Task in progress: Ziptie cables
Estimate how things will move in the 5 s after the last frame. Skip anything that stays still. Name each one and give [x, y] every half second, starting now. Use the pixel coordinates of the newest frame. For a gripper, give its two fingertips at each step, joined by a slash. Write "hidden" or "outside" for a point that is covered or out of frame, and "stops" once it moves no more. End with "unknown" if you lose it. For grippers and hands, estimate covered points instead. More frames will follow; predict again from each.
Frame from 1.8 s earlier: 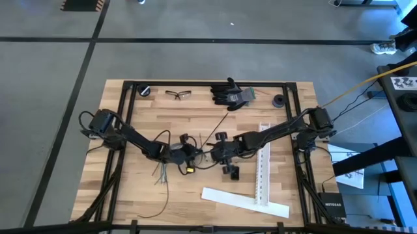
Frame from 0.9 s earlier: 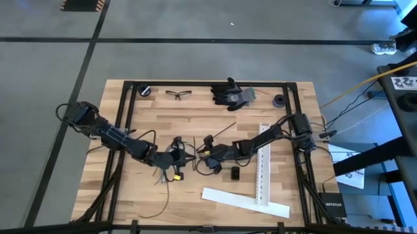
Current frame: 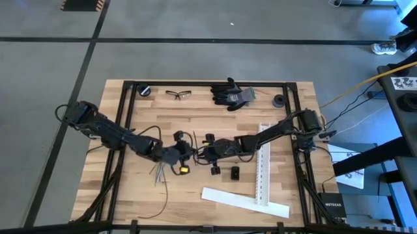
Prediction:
bundle of grey and white cables: [172, 160] [172, 159] [172, 159] [172, 159] [172, 159] [172, 159] [172, 159] [172, 159] [172, 159] [174, 158] [182, 155]
robot's left gripper: [198, 151]/[198, 151] [198, 149]/[198, 149] [196, 153]/[197, 157] [199, 155]/[199, 160] [200, 157]/[200, 157] [199, 157]/[199, 157] [199, 154]/[199, 154] [199, 154]/[199, 154] [198, 156]/[198, 156] [198, 164]/[198, 165] [191, 169]/[191, 170]
robot's right gripper: [197, 157]/[197, 157] [196, 158]/[196, 158] [198, 159]/[198, 159] [198, 159]/[198, 159] [198, 158]/[198, 158] [205, 157]/[205, 151] [207, 164]/[208, 158] [203, 166]/[204, 161] [202, 159]/[202, 159] [203, 151]/[203, 151] [204, 149]/[204, 149]

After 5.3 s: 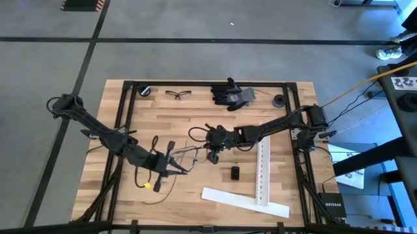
bundle of grey and white cables: [186, 155] [190, 150] [194, 147] [196, 147] stops
black zip tie: [201, 155] [200, 154] [200, 153] [201, 152] [201, 152] [201, 152] [201, 152] [203, 153] [207, 158] [210, 160] [212, 164]
robot's left gripper: [187, 172]/[187, 172] [185, 171]/[185, 172] [192, 172]/[192, 172] [187, 172]/[185, 178] [194, 154]/[195, 161] [202, 148]/[204, 154] [202, 148]/[203, 151] [192, 158]/[192, 158] [187, 163]/[187, 163] [194, 159]/[194, 159] [206, 147]/[206, 153]
robot's right gripper: [204, 146]/[204, 146] [204, 149]/[204, 149] [202, 149]/[202, 149] [202, 148]/[202, 148] [203, 149]/[203, 149] [203, 149]/[203, 149] [203, 149]/[203, 149] [207, 149]/[207, 149] [213, 145]/[213, 145] stops

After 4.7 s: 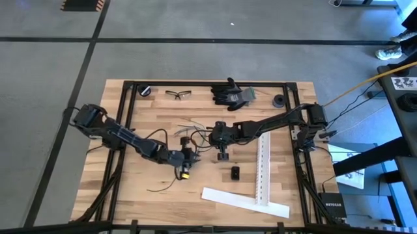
bundle of grey and white cables: [198, 144] [198, 146] [198, 148] [198, 150] stops
black zip tie: [211, 161] [213, 166] [215, 171] [217, 175] stops
robot's left gripper: [200, 156]/[200, 159] [207, 146]/[207, 152] [203, 171]/[203, 171] [200, 171]/[200, 172] [201, 164]/[199, 169] [190, 139]/[189, 144] [196, 133]/[194, 137] [197, 133]/[197, 134] [194, 142]/[194, 142] stops
robot's right gripper: [211, 144]/[211, 144] [212, 144]/[212, 144] [212, 145]/[212, 145] [211, 147]/[211, 147] [208, 148]/[208, 148] [205, 150]/[205, 150] [204, 149]/[204, 149] [205, 149]/[205, 149] [205, 150]/[205, 147] [197, 147]/[197, 140] [195, 147]/[196, 144]

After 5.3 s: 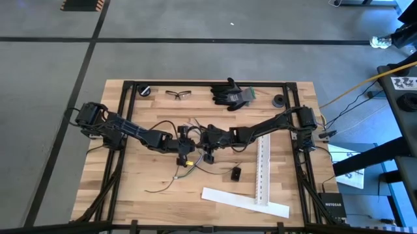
robot's left gripper: [194, 145]/[194, 145] [192, 142]/[192, 142] [195, 151]/[193, 156] [198, 147]/[196, 152] [202, 144]/[201, 148] [199, 143]/[199, 143] [198, 143]/[198, 143] [200, 140]/[200, 144] [202, 141]/[202, 146] [201, 139]/[201, 139] [203, 143]/[203, 143]
robot's right gripper: [196, 147]/[196, 147] [201, 152]/[201, 152] [201, 152]/[201, 152] [202, 152]/[202, 152] [204, 152]/[204, 152] [207, 147]/[207, 147] [204, 145]/[206, 138] [205, 146]/[208, 137] [206, 147]/[209, 138] [206, 147]/[208, 138] [203, 143]/[205, 137]

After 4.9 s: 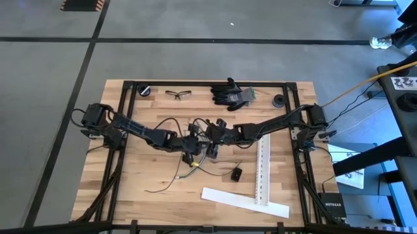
robot's left gripper: [203, 143]/[203, 143] [204, 142]/[204, 142] [203, 142]/[203, 142] [203, 142]/[203, 142] [203, 142]/[203, 142] [203, 142]/[203, 142] [202, 139]/[201, 141] [194, 131]/[197, 136] [195, 141]/[198, 144] [201, 138]/[204, 139] [203, 136]/[203, 136]
robot's right gripper: [202, 142]/[205, 135] [203, 146]/[205, 142] [203, 144]/[203, 144] [203, 144]/[203, 144] [203, 144]/[203, 144] [203, 144]/[203, 144] [203, 144]/[203, 143] stops

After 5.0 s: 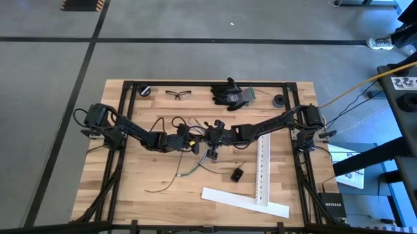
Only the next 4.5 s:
robot's left gripper: [203, 136]/[203, 136] [185, 132]/[185, 132] [168, 128]/[168, 128] [184, 131]/[185, 134] [186, 141]/[188, 147] [200, 142]/[201, 149] [206, 138]/[206, 140] [208, 139]/[208, 139] [208, 139]/[208, 139] [196, 126]/[196, 126]
robot's right gripper: [203, 140]/[204, 140] [212, 143]/[212, 143] [217, 148]/[217, 148] [208, 147]/[208, 144] [216, 151]/[218, 140] [216, 151]/[218, 141] [216, 150]/[218, 140] [213, 148]/[216, 139] [214, 145]/[214, 144] [215, 152]/[215, 152]

